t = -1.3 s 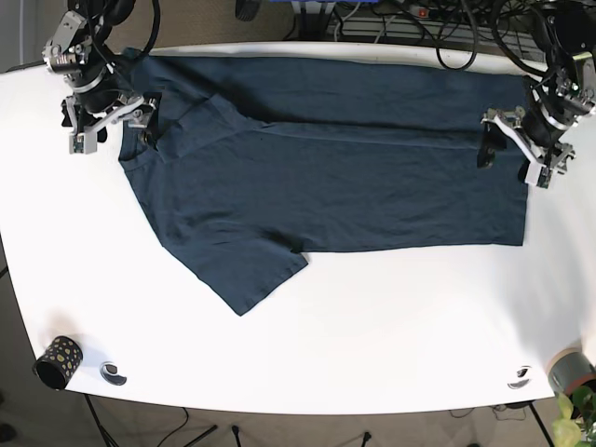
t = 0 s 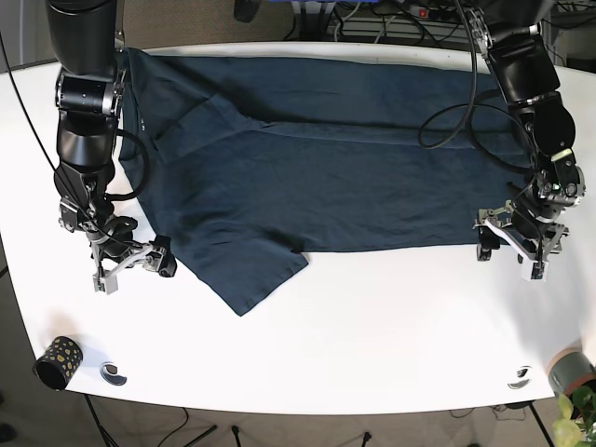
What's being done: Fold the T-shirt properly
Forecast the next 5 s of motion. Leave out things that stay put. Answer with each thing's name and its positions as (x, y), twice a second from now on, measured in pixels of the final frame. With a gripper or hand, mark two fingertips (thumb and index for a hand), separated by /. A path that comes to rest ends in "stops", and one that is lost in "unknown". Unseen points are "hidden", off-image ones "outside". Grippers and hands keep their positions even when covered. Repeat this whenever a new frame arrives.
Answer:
dark blue T-shirt: (314, 160) (314, 160) (314, 160) (314, 160) (314, 160) (314, 160) (314, 160) (313, 160) (311, 159) (312, 155) (315, 142)
robot's left gripper: (522, 266)/(486, 262) (521, 260)/(485, 256) (524, 257)/(489, 253) (524, 257)/(488, 254) (539, 260)/(501, 263) (535, 241)/(501, 246) (518, 240)/(500, 242) (499, 242)/(498, 242) (490, 248)/(490, 248) (494, 243)/(493, 243) (514, 219)/(513, 218)
robot's right gripper: (171, 271)/(134, 262) (219, 272)/(180, 270) (230, 270)/(190, 270) (216, 262)/(205, 262) (214, 260)/(213, 260) (217, 259)/(216, 259) (218, 259)/(217, 259) (218, 258)/(217, 258) (207, 270)/(206, 270) (179, 252)/(178, 252) (175, 203)/(174, 203)

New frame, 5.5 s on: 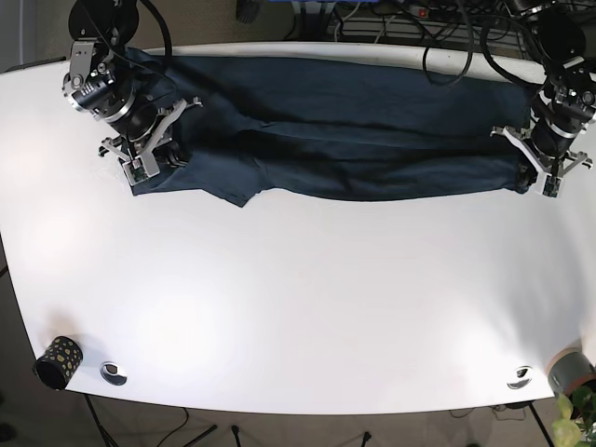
dark blue T-shirt: (318, 127) (317, 120) (316, 114) (316, 114) (316, 113) (317, 113) (319, 115) stops
robot's left gripper: (523, 190)/(522, 190) (533, 166)/(532, 166) (531, 141)/(530, 140) (546, 162)/(506, 151) (528, 161)/(490, 150) (513, 146)/(478, 137) (528, 162)/(492, 151) (543, 142)/(513, 140) (548, 123)/(517, 122) (544, 126)/(513, 125) (516, 123)/(514, 123)
robot's right gripper: (179, 162)/(178, 163) (167, 141)/(166, 141) (178, 115)/(175, 116) (192, 116)/(142, 125) (213, 127)/(186, 134) (162, 112)/(140, 112) (188, 129)/(163, 134) (224, 115)/(202, 120) stops

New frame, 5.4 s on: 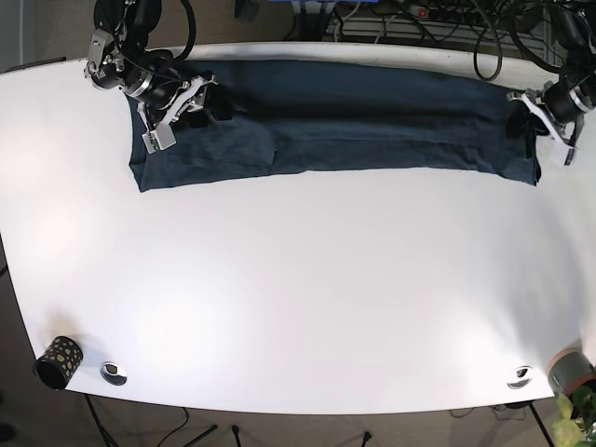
dark blue T-shirt: (320, 121) (275, 119) (273, 119) (272, 119) (269, 119) (269, 119) (269, 119) (270, 120) (276, 120) (272, 128) (260, 152)
robot's left gripper: (514, 138)/(512, 138) (380, 143)/(378, 142) (347, 132)/(344, 129) (312, 132)/(292, 105) (313, 140)/(293, 109) (391, 150)/(365, 128) (398, 125)/(397, 125) (408, 127)/(408, 127) (407, 131)/(407, 131) (397, 138)/(397, 138) (355, 157)/(355, 157)
robot's right gripper: (222, 117)/(200, 121) (223, 117)/(201, 121) (223, 117)/(201, 121) (222, 119)/(201, 123) (222, 120)/(200, 125) (217, 148)/(192, 157) (130, 158)/(100, 152) (139, 136)/(117, 124) (200, 129)/(175, 126) (172, 133)/(170, 133) (194, 153)/(192, 153)

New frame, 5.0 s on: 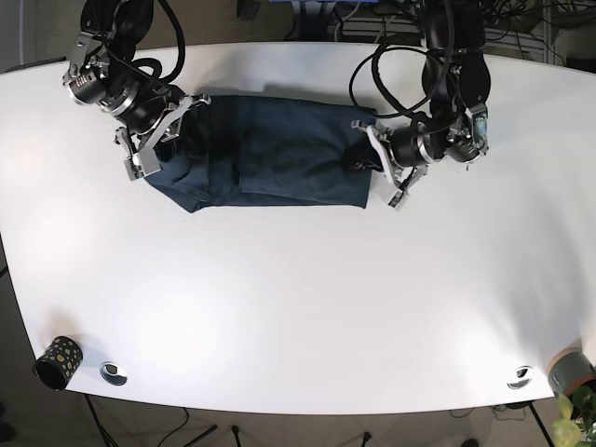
dark blue T-shirt: (260, 152) (255, 156) (274, 161) (294, 167) (306, 170) (307, 170) stops
robot's left gripper: (355, 157)/(355, 157) (312, 153)/(312, 153) (312, 153)/(312, 153) (325, 165)/(316, 161) (380, 195)/(370, 191) (445, 205)/(435, 201) (470, 201)/(460, 197) (468, 197)/(458, 192) (470, 190)/(459, 185) (471, 187)/(461, 181) (472, 195)/(462, 189)
robot's right gripper: (194, 153)/(192, 153) (240, 174)/(238, 175) (261, 165)/(227, 180) (302, 160)/(257, 189) (299, 137)/(255, 169) (300, 124)/(258, 157) (359, 102)/(324, 140) (352, 145)/(314, 182) (350, 155)/(314, 189) (407, 177)/(375, 216) (383, 152)/(352, 197)

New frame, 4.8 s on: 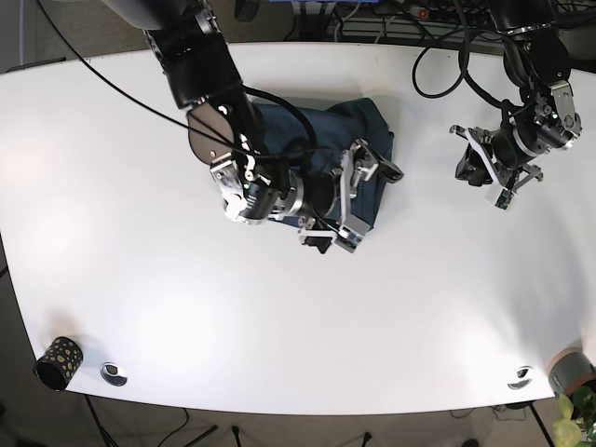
dark blue T-shirt: (311, 170) (311, 170) (313, 170) (312, 170) (312, 170) (317, 176) (335, 178) (373, 175) (385, 174) (389, 183) (456, 188)
robot's left gripper: (471, 187)/(461, 182) (473, 202)/(462, 196) (472, 206)/(461, 200) (406, 201)/(397, 192) (335, 171)/(328, 161) (350, 168)/(342, 158) (381, 191)/(373, 181) (395, 225)/(373, 201) (404, 228)/(369, 211) (398, 202)/(365, 191) (468, 202)/(438, 193)
robot's right gripper: (394, 176)/(363, 220) (379, 116)/(361, 147) (387, 121)/(374, 140) (342, 178)/(326, 198) (241, 226)/(227, 235) (234, 207)/(223, 214) (245, 180)/(234, 189) (320, 130)/(312, 142) (332, 123)/(324, 136) (297, 153)/(287, 164) (283, 162)/(273, 172)

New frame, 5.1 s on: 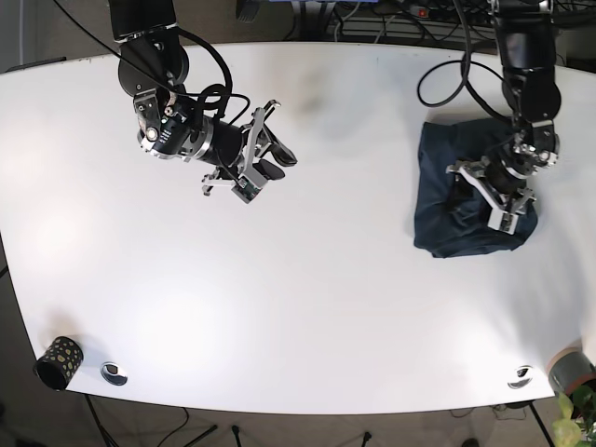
dark blue T-shirt: (473, 188) (587, 172) hidden hidden (592, 153) stops
black T-shirt: hidden hidden hidden hidden hidden (354, 438) (415, 396) (375, 330) (315, 286) (305, 254) (295, 222)
hand on the left: outside outside outside outside outside outside outside (140, 323)/(156, 305) (154, 309)/(161, 288) (177, 286)/(170, 259) (200, 263)/(178, 229)
robot's left gripper: (489, 203)/(460, 194) (586, 192)/(560, 182) outside/(588, 186) (554, 237)/(526, 221) (490, 226)/(456, 216) (455, 171)/(417, 161) (442, 76)/(404, 66) (440, 18)/(402, 9) outside (439, 4)/outside (442, 35)/(404, 25)
robot's right gripper: (287, 165)/(276, 175) (290, 166)/(279, 177) (291, 161)/(280, 173) (268, 191)/(256, 203) (209, 212)/(195, 218) (170, 160)/(156, 164) (174, 92)/(160, 95) (181, 23)/(168, 27) outside outside (162, 17)/(149, 20)

